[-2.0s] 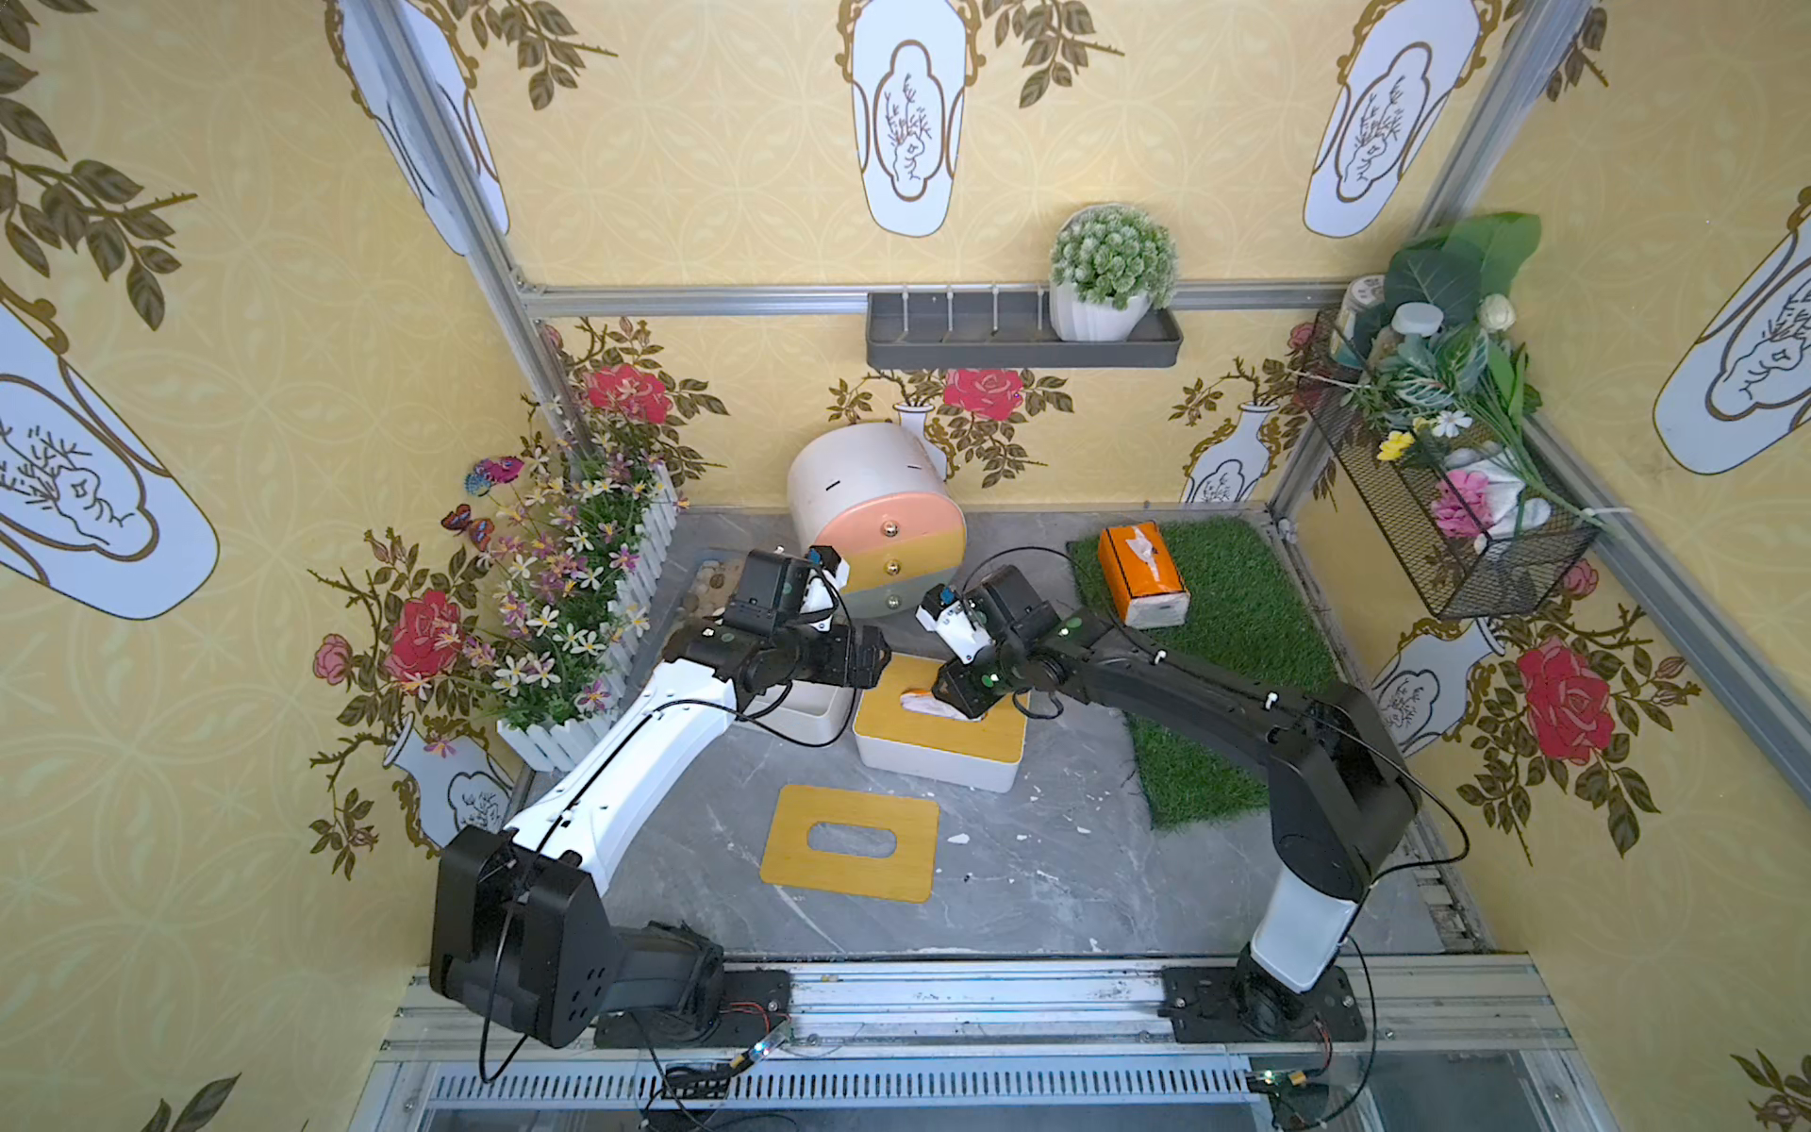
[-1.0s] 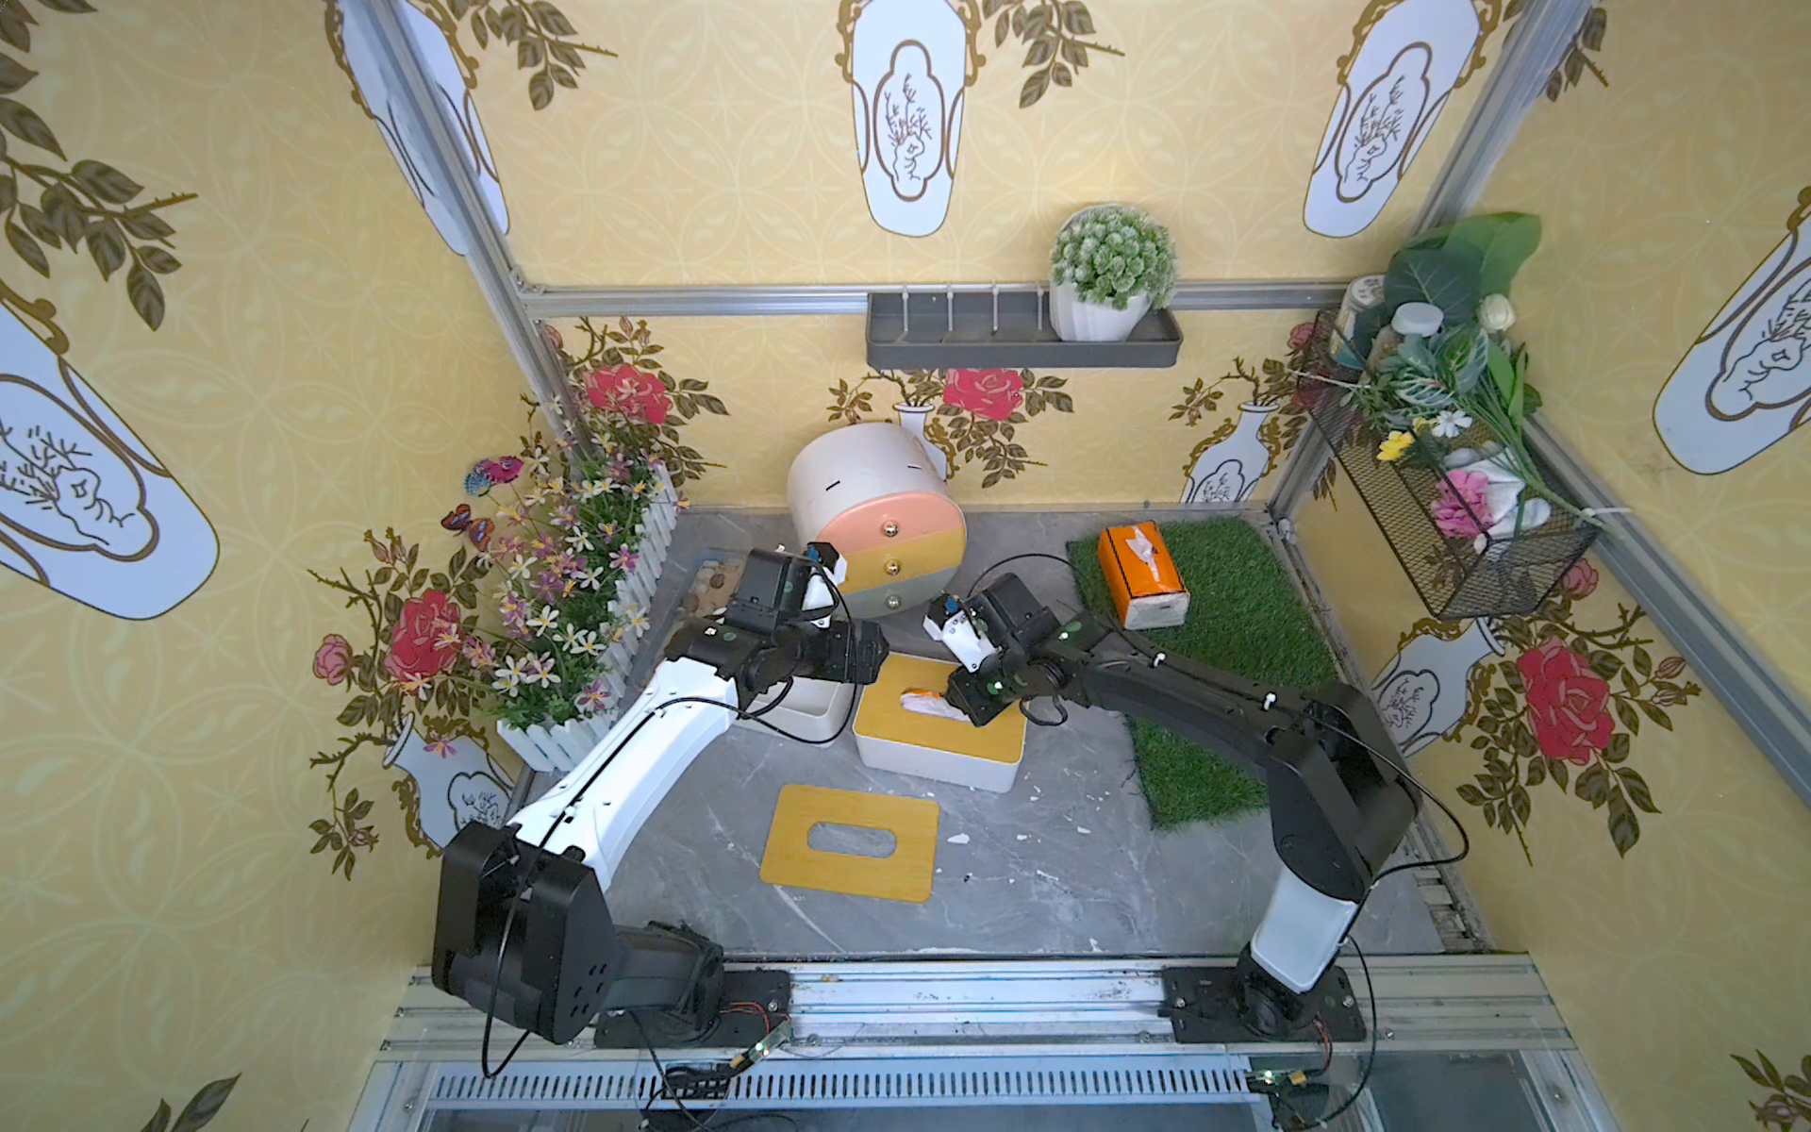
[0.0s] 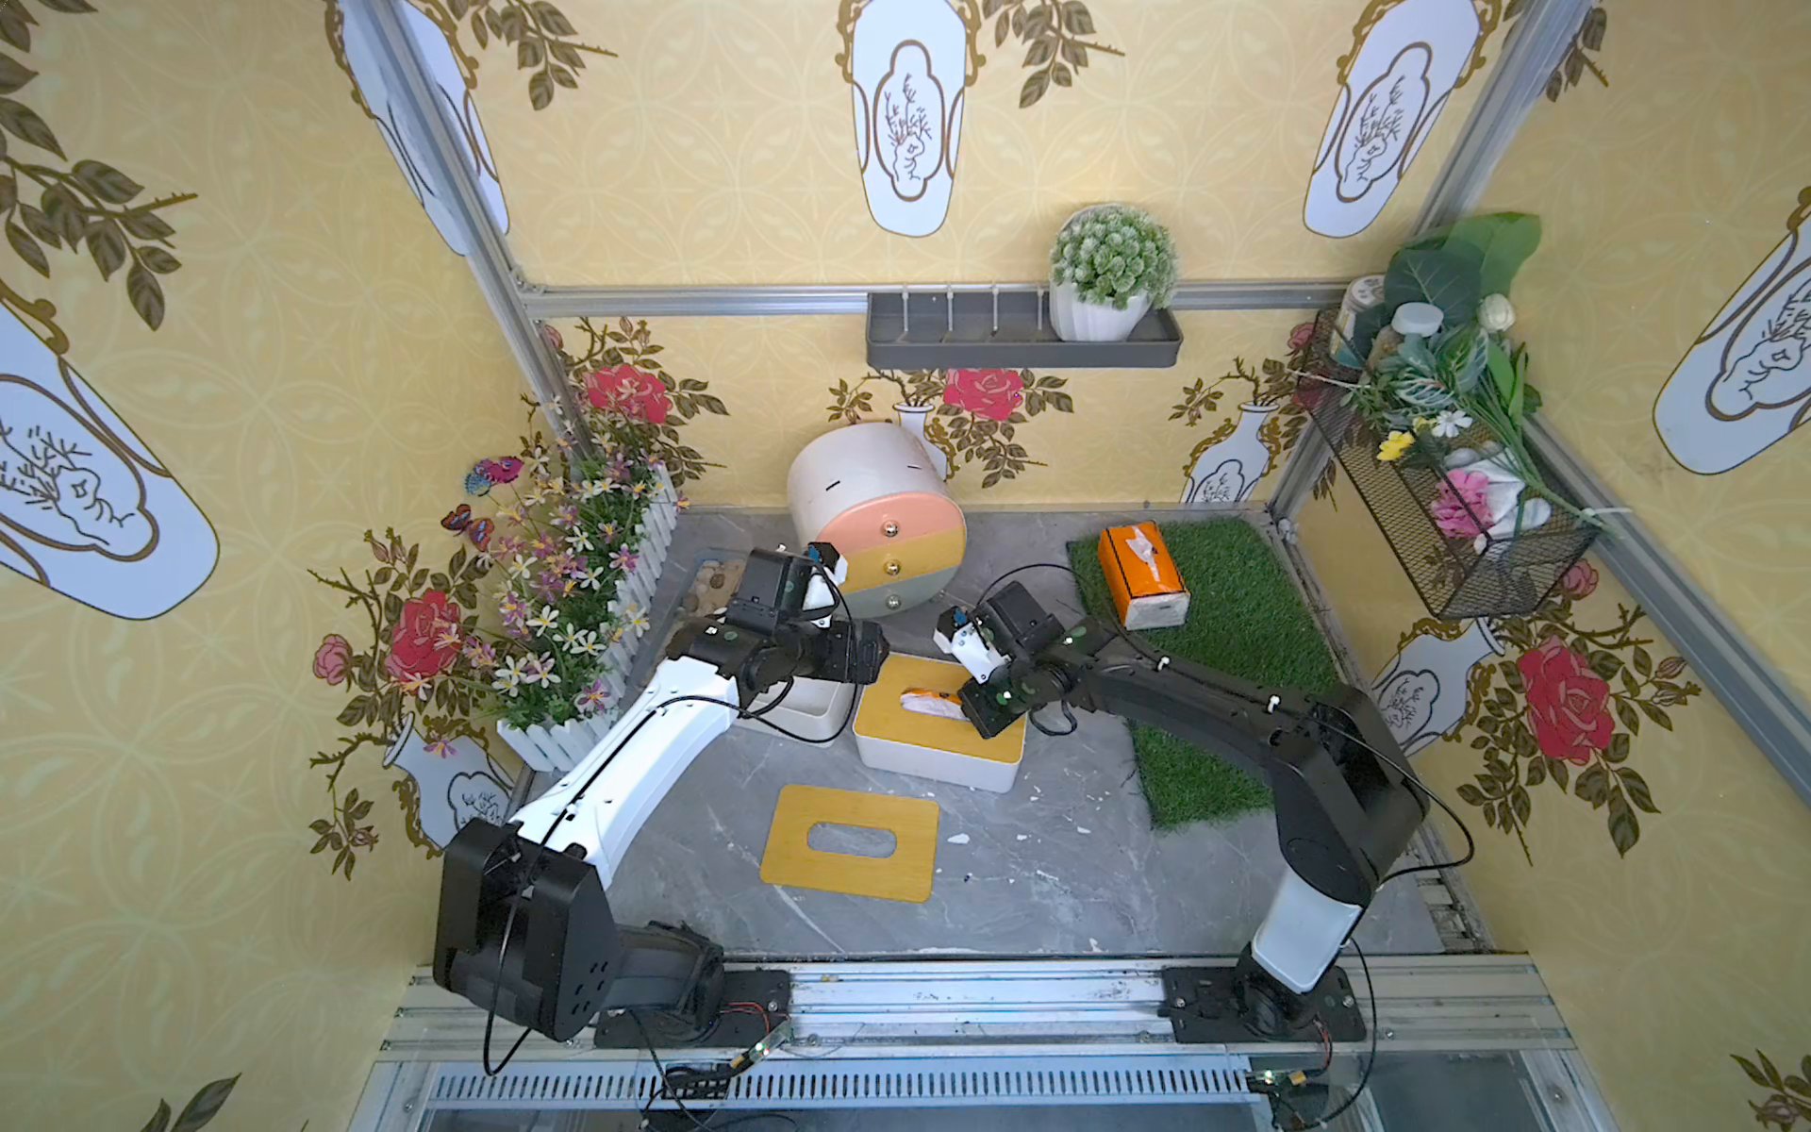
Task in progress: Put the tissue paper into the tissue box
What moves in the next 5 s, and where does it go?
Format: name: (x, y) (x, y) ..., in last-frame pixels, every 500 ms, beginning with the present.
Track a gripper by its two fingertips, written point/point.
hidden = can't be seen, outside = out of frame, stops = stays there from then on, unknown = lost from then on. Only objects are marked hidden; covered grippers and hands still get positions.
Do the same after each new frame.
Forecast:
robot's left gripper: (820, 642)/(887, 649) (820, 642)/(887, 649) (820, 642)/(887, 649) (820, 642)/(887, 649) (809, 637)/(878, 646) (782, 623)/(855, 632) (783, 624)/(856, 632) (783, 623)/(857, 632) (783, 623)/(857, 631) (784, 623)/(857, 631) (748, 618)/(827, 624)
robot's right gripper: (964, 712)/(967, 710) (960, 697)/(961, 696) (967, 694)/(967, 694) (976, 703)/(979, 701) (933, 676)/(964, 647) (924, 695)/(947, 676) (934, 703)/(937, 701) (931, 708)/(938, 700) (926, 700)/(949, 672) (921, 821)/(946, 761) (842, 860)/(875, 806)

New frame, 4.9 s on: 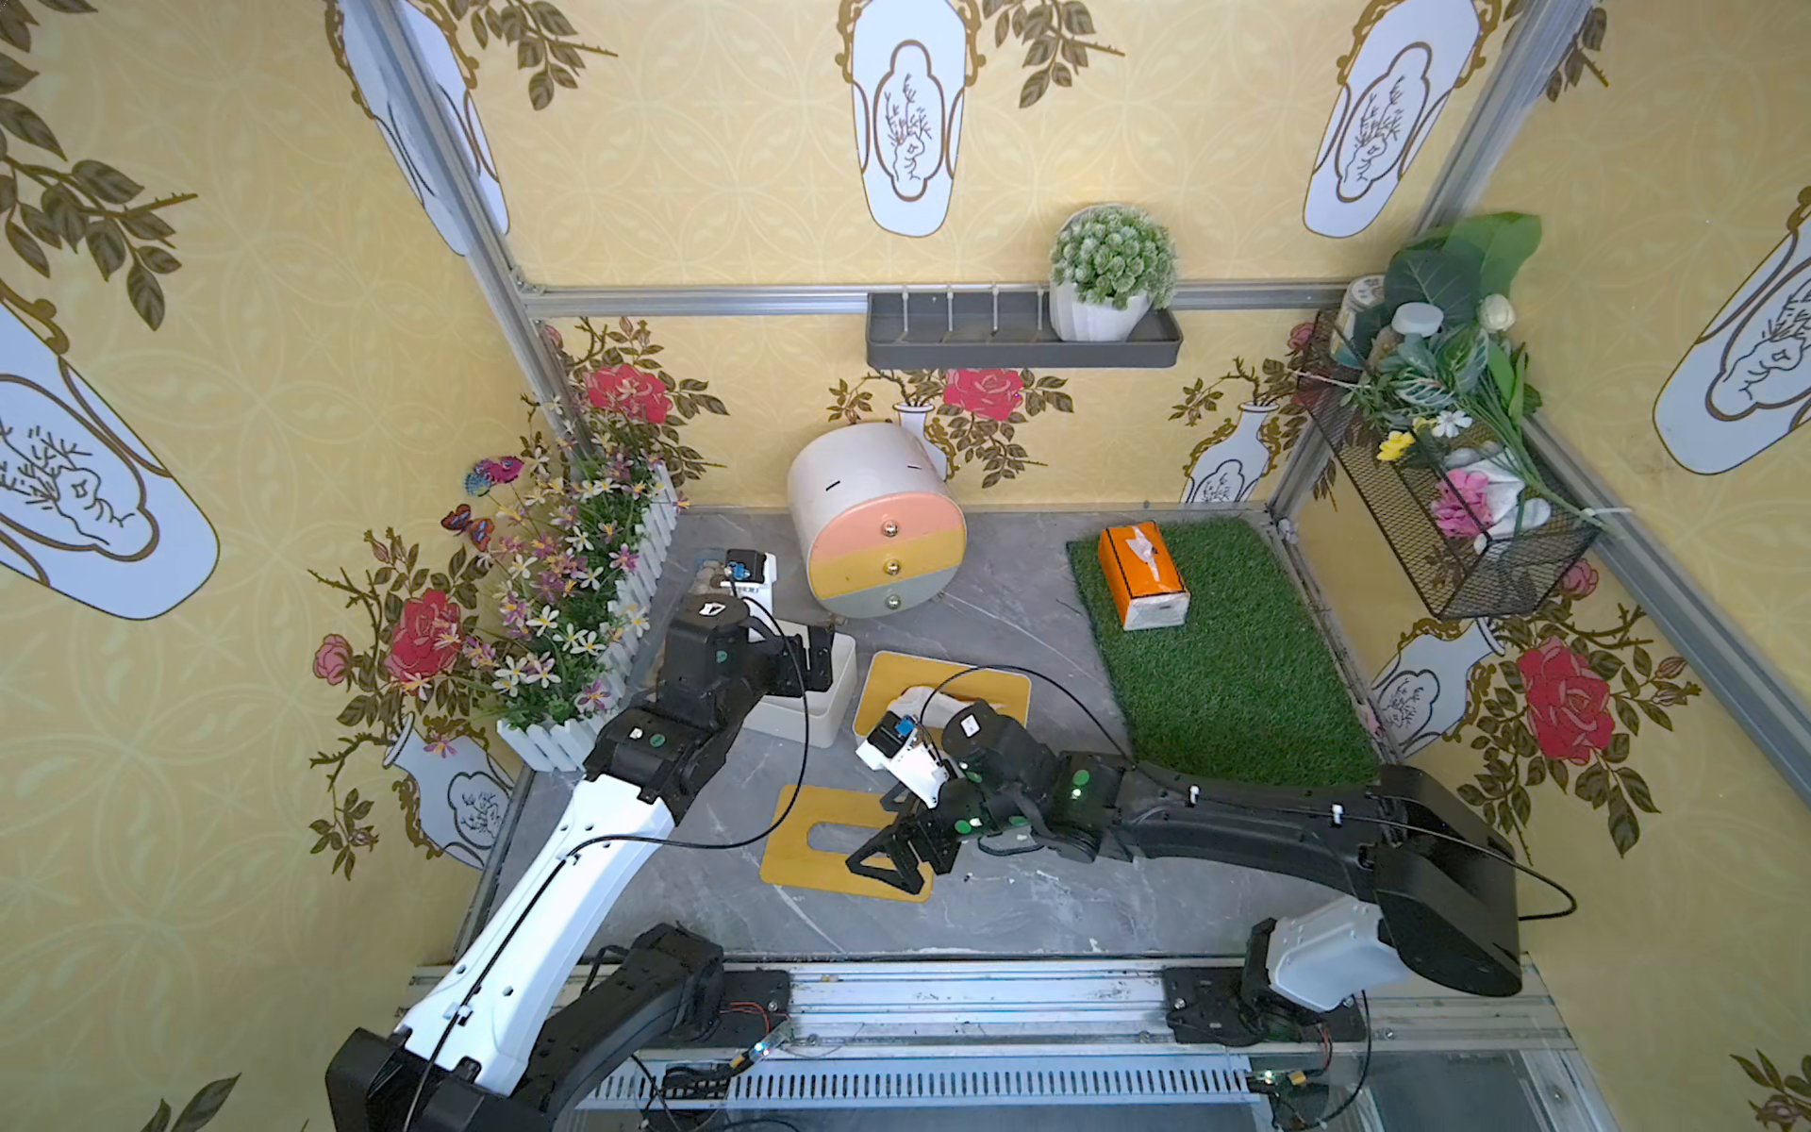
white tissue box with yellow lid: (942, 716) (955, 694) (973, 662) (982, 637) (981, 630) stops
open white box: (781, 688) (781, 688) (781, 688) (781, 688) (781, 688) (781, 688) (781, 688) (781, 688) (800, 704) (837, 718) (882, 719)
robot's left gripper: (753, 620)/(831, 626) (745, 614)/(824, 619) (749, 614)/(828, 619) (764, 614)/(840, 620) (768, 620)/(843, 626) (785, 628)/(849, 635) (813, 660)/(854, 667) (830, 683)/(842, 685) (852, 693)/(854, 693) (903, 720)/(905, 720) (967, 714)/(969, 714)
robot's right gripper: (850, 865)/(882, 808) (850, 799)/(891, 767) (905, 722)/(946, 704) (917, 697)/(956, 685) (900, 682)/(937, 676) (880, 683)/(916, 670) (971, 676)/(1009, 656) (1041, 708)/(1075, 696) (1075, 720)/(1112, 705) (1083, 730)/(1122, 716) (1086, 730)/(1124, 716)

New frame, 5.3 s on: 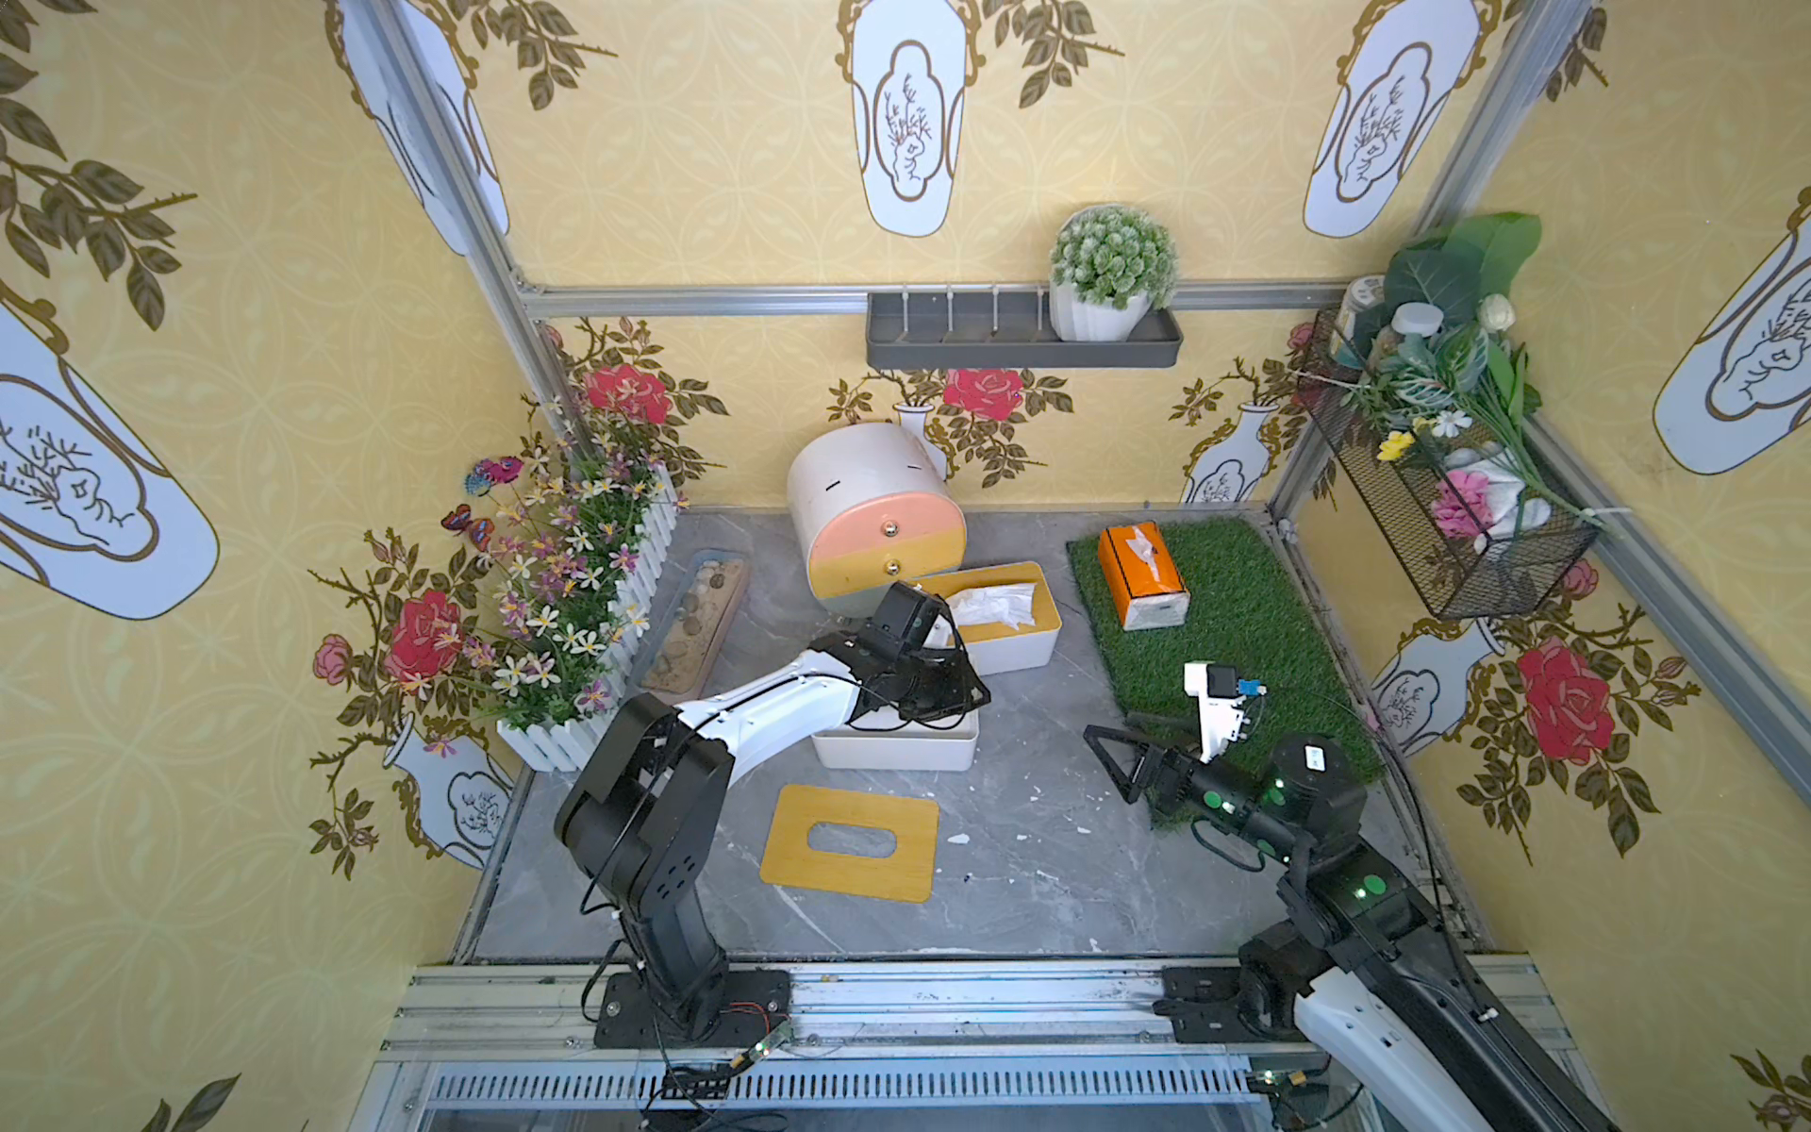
orange tissue pack: (1140, 574) (1140, 574) (1140, 574) (1140, 574) (1138, 576) (1136, 571) (1141, 545) (1085, 486) (952, 522) (880, 637) (878, 679)
robot's left gripper: (973, 701)/(989, 696) (916, 617)/(984, 627) (848, 635)/(919, 674) (841, 629)/(912, 671) (838, 629)/(909, 670) (838, 629)/(909, 670) (834, 628)/(907, 668) (827, 629)/(900, 669) (792, 628)/(871, 665) (766, 623)/(851, 657) (763, 622)/(849, 655)
robot's right gripper: (1086, 730)/(1126, 717) (1106, 619)/(1157, 623) (1119, 533)/(1178, 539) (1119, 544)/(1177, 549) (1112, 577)/(1170, 578) (1108, 592)/(1163, 591) (1116, 581)/(1165, 584) (1087, 491)/(1136, 487) (932, 553)/(967, 514) (881, 689)/(898, 641) (890, 722)/(901, 671)

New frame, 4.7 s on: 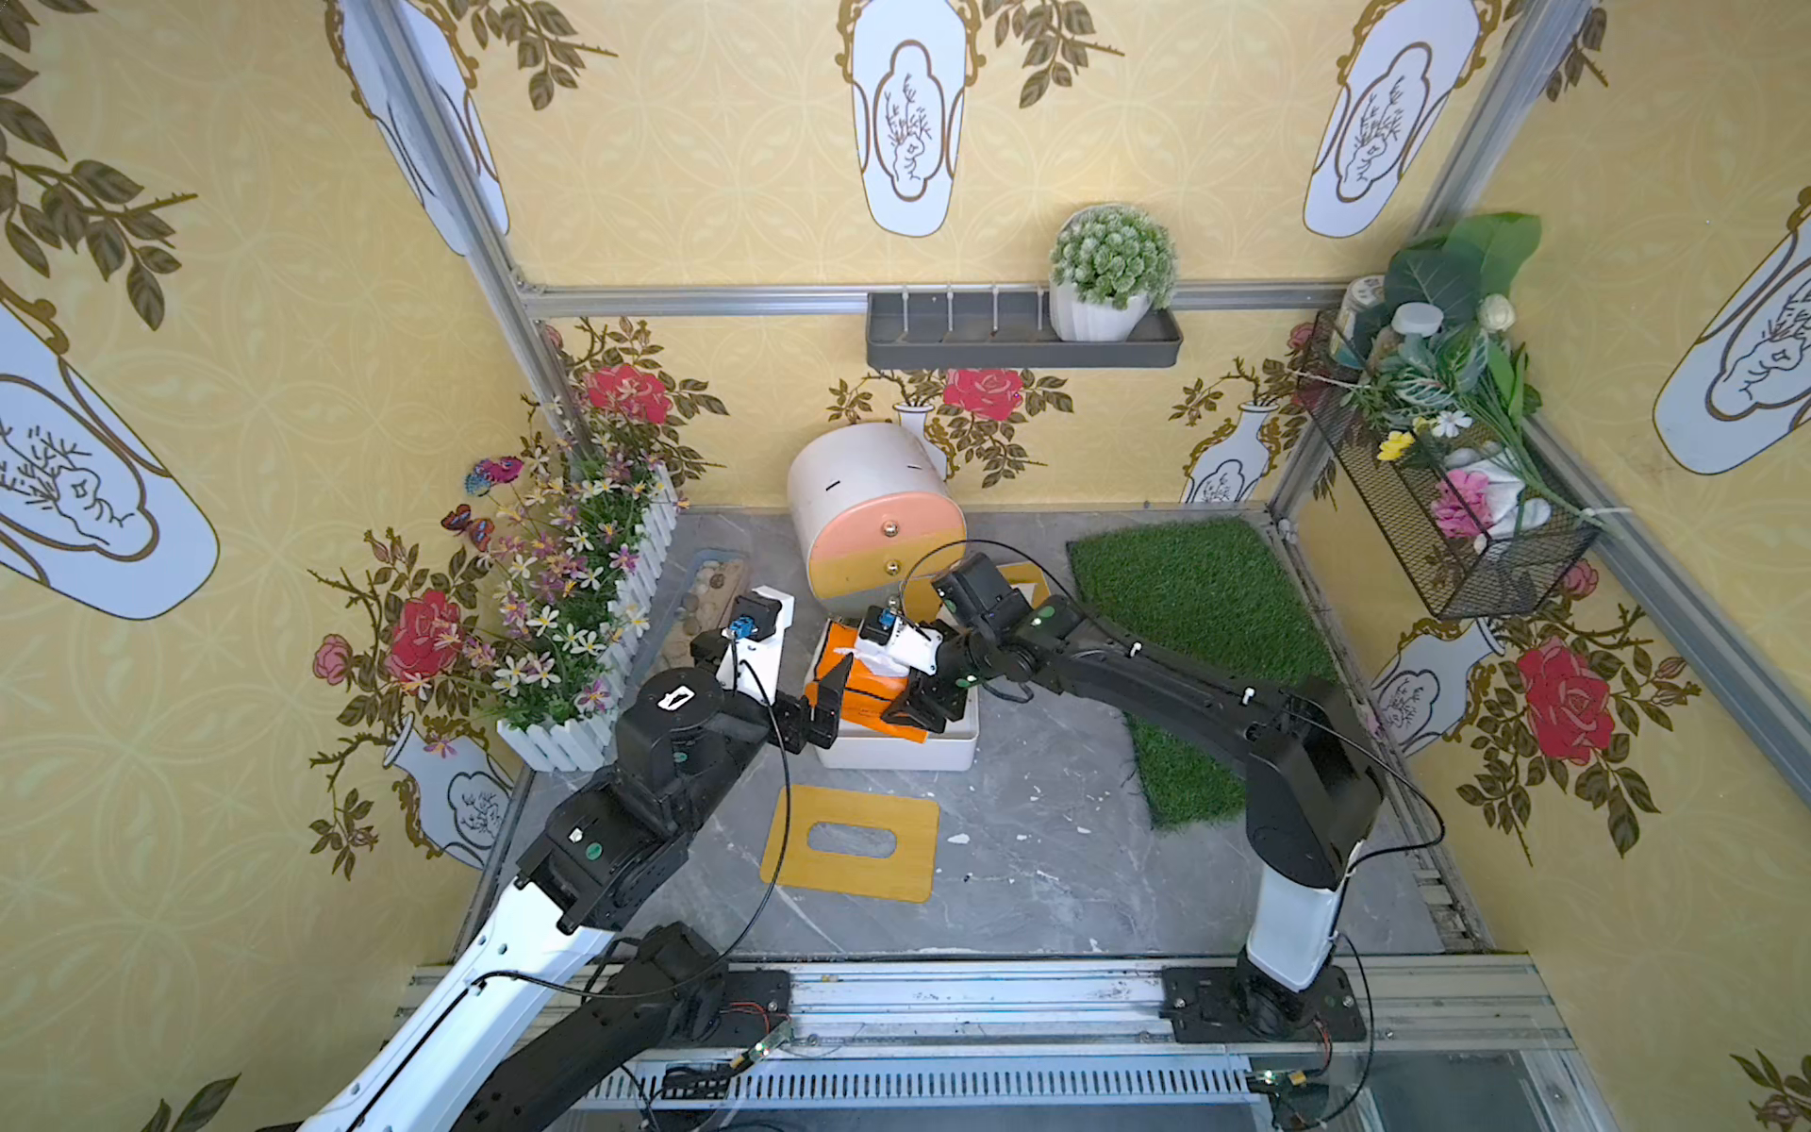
robot's left gripper: (765, 623)/(849, 656) (765, 620)/(850, 653) (764, 620)/(849, 652) (763, 619)/(848, 651) (761, 619)/(846, 650) (744, 618)/(831, 643) (724, 620)/(814, 638) stops
robot's right gripper: (885, 716)/(898, 666) (890, 720)/(900, 668) (900, 706)/(908, 650) (905, 733)/(910, 679) (902, 728)/(911, 664) (887, 796)/(888, 715) (858, 919)/(858, 844) (839, 913)/(848, 849) (844, 901)/(856, 841) stops

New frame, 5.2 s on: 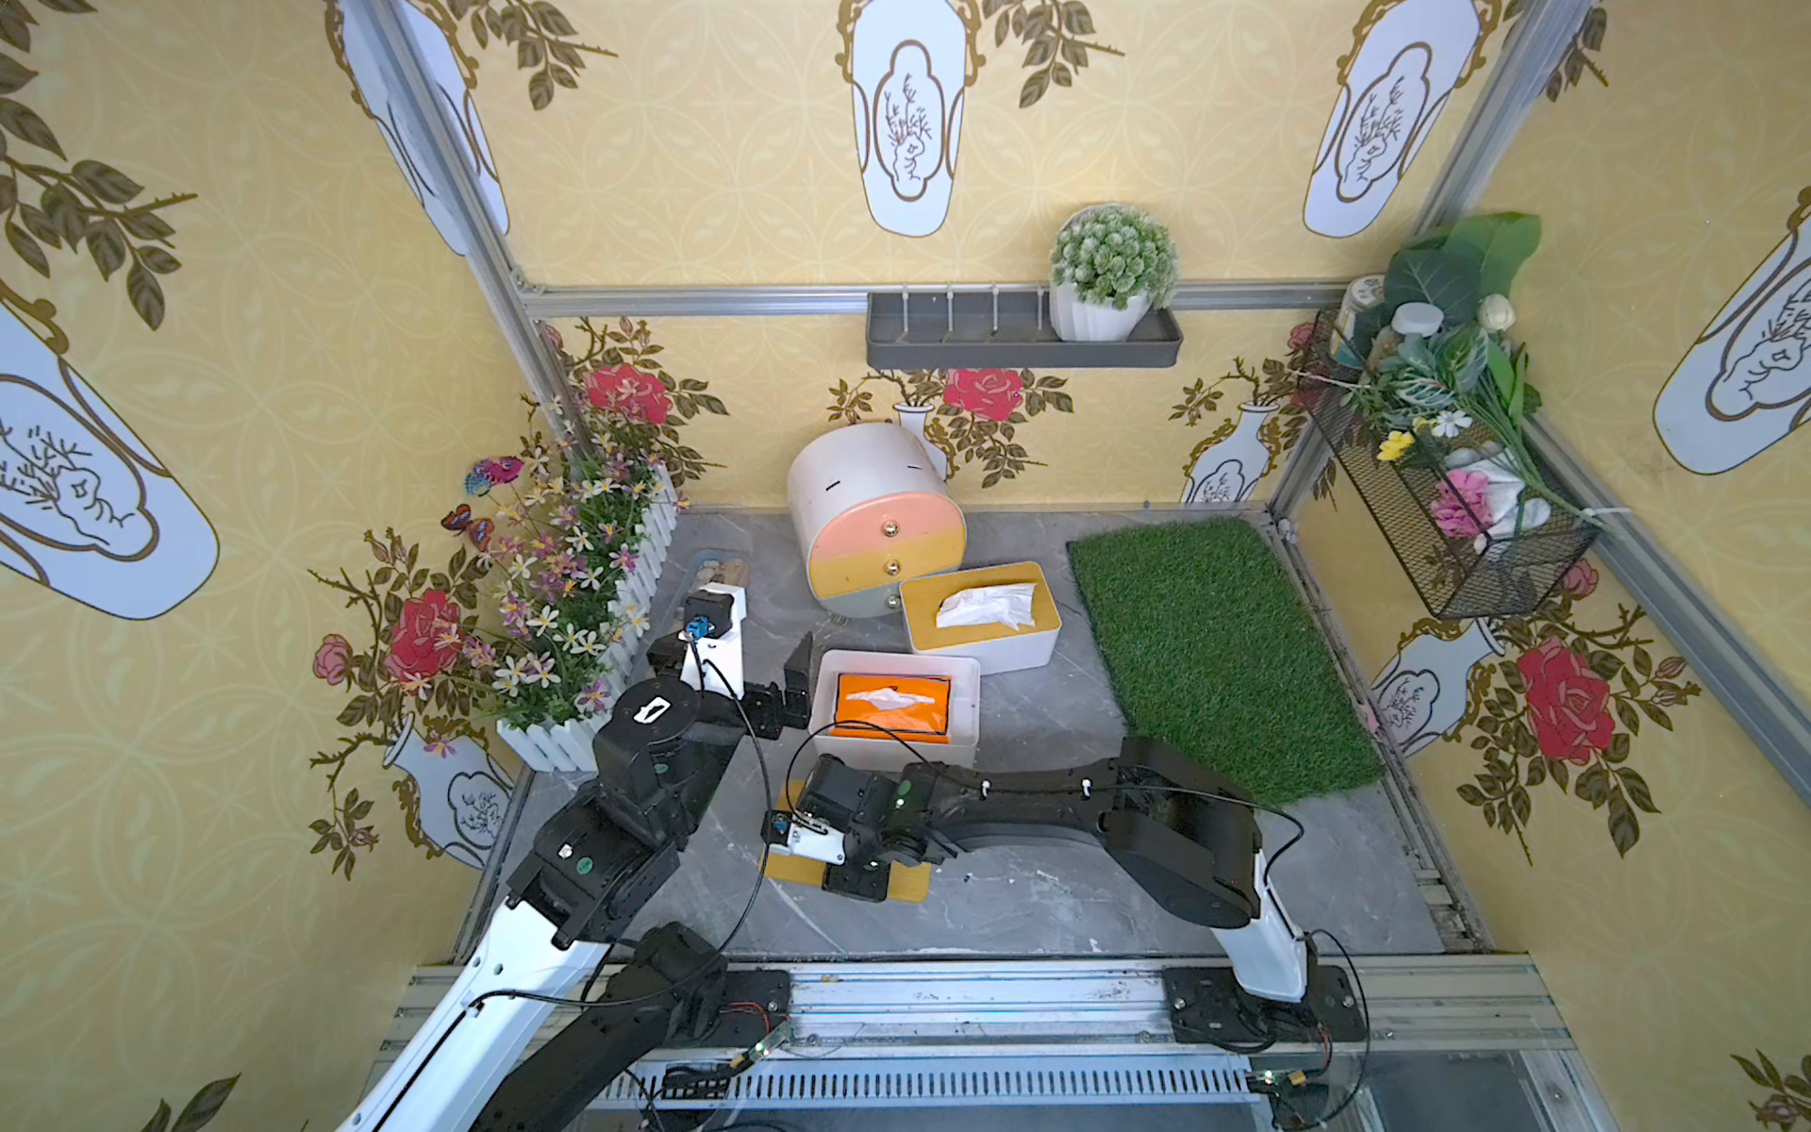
yellow slotted lid: (849, 843) (849, 843) (853, 841) (855, 841) (855, 838) (865, 844) (886, 849) (902, 849) (942, 839) (968, 834) (985, 832)
robot's left gripper: (718, 619)/(809, 636) (719, 619)/(810, 636) (718, 619)/(810, 636) (718, 619)/(809, 635) (718, 619)/(809, 635) (718, 619)/(809, 635) (716, 618)/(807, 635) (712, 618)/(804, 634) (714, 618)/(805, 633) (742, 657)/(821, 659) (838, 750)/(868, 732)
robot's right gripper: (842, 893)/(848, 855) (843, 895)/(851, 851) (846, 892)/(853, 851) (845, 894)/(851, 855) (845, 892)/(851, 857) (849, 889)/(854, 854) (874, 896)/(879, 860) (886, 895)/(891, 858) (925, 890)/(931, 852) (952, 887)/(959, 848) (968, 884)/(975, 846)

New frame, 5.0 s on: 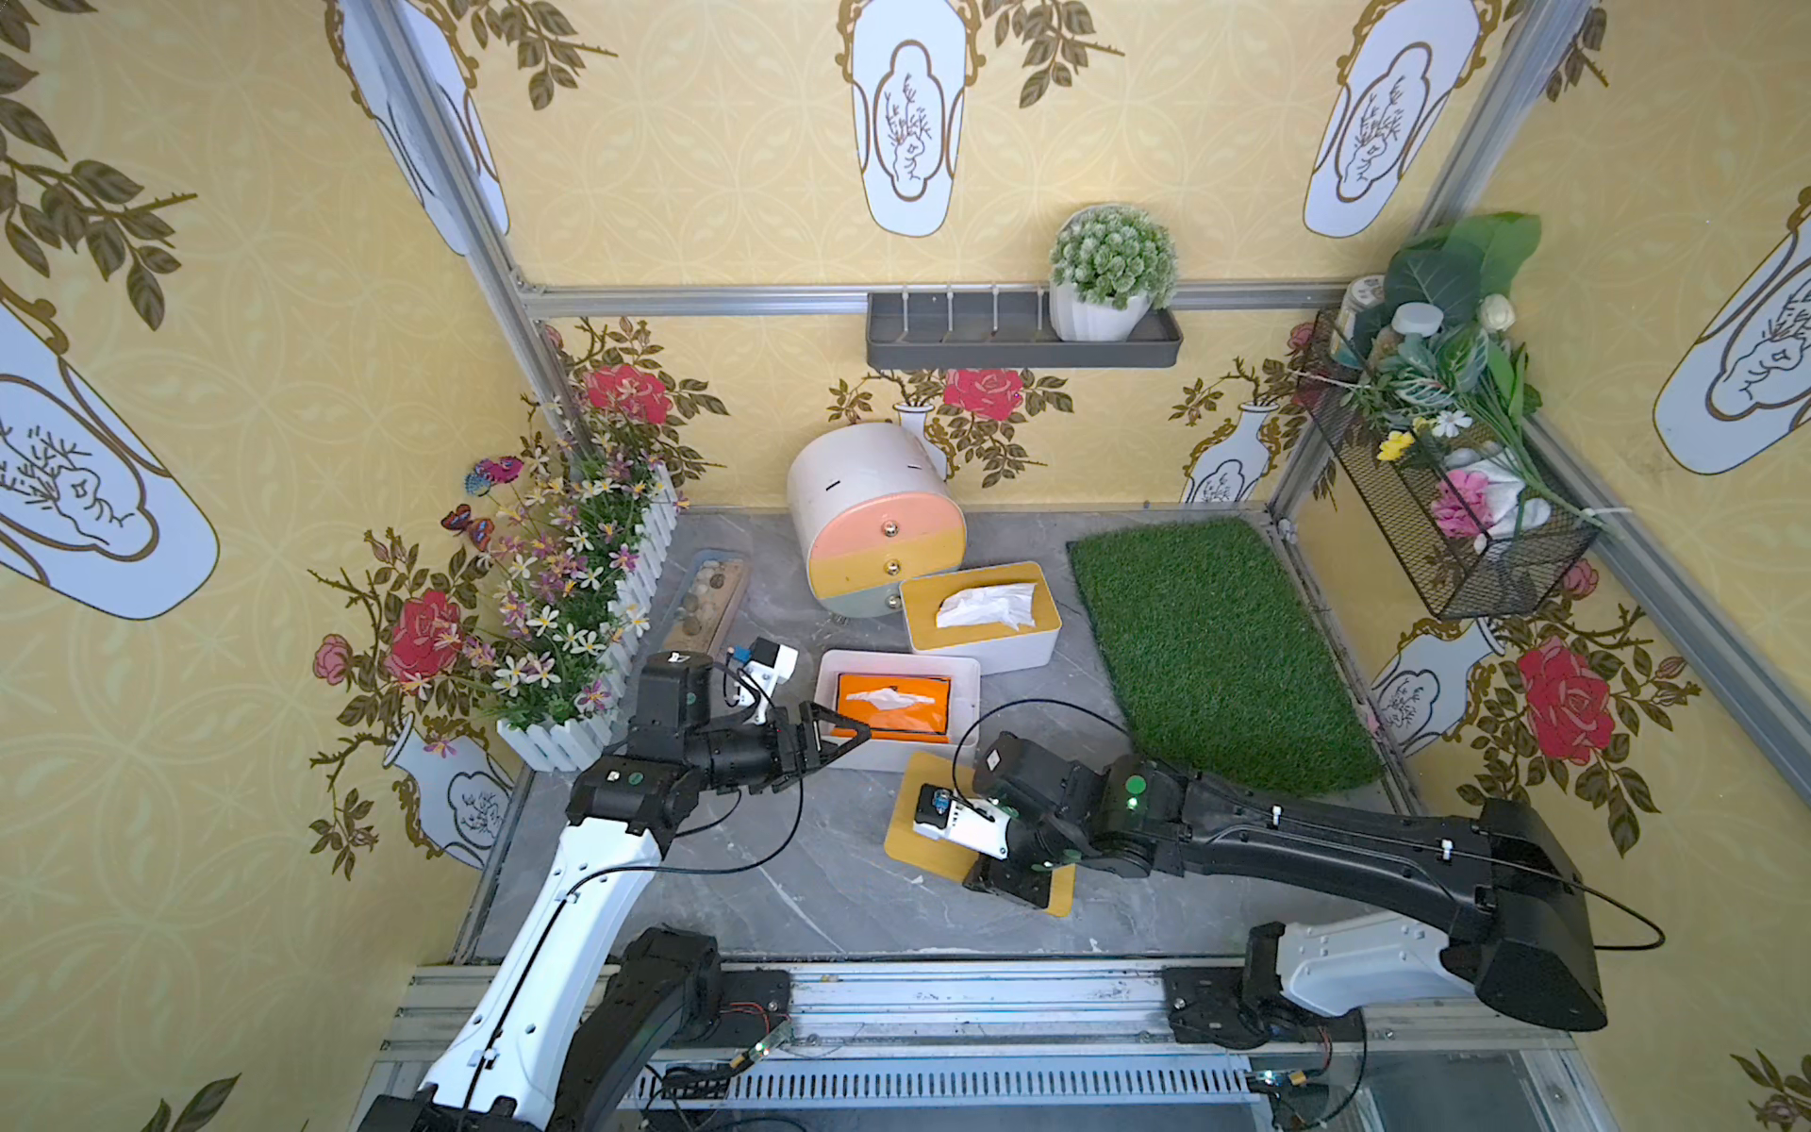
yellow slotted lid: (985, 832) (985, 832) (982, 832) (977, 826) (972, 800) (960, 754) stops
robot's left gripper: (838, 750)/(868, 732) (872, 795)/(896, 782) (892, 808)/(912, 798) (918, 808)/(919, 807) (925, 793)/(926, 791) (883, 731)/(885, 729) (886, 729)/(887, 728) (887, 737)/(888, 736) (887, 739)/(887, 738) (887, 742)/(887, 741) (881, 715)/(891, 707)
robot's right gripper: (968, 884)/(975, 846) (968, 885)/(975, 846) (966, 884)/(973, 846) (962, 879)/(970, 840) (956, 874)/(967, 821) (1017, 781)/(1033, 744) (1054, 773)/(1050, 764) (1059, 773)/(1053, 771) (1054, 765)/(1048, 766) (1044, 759)/(1040, 761) (1031, 747)/(1030, 748)

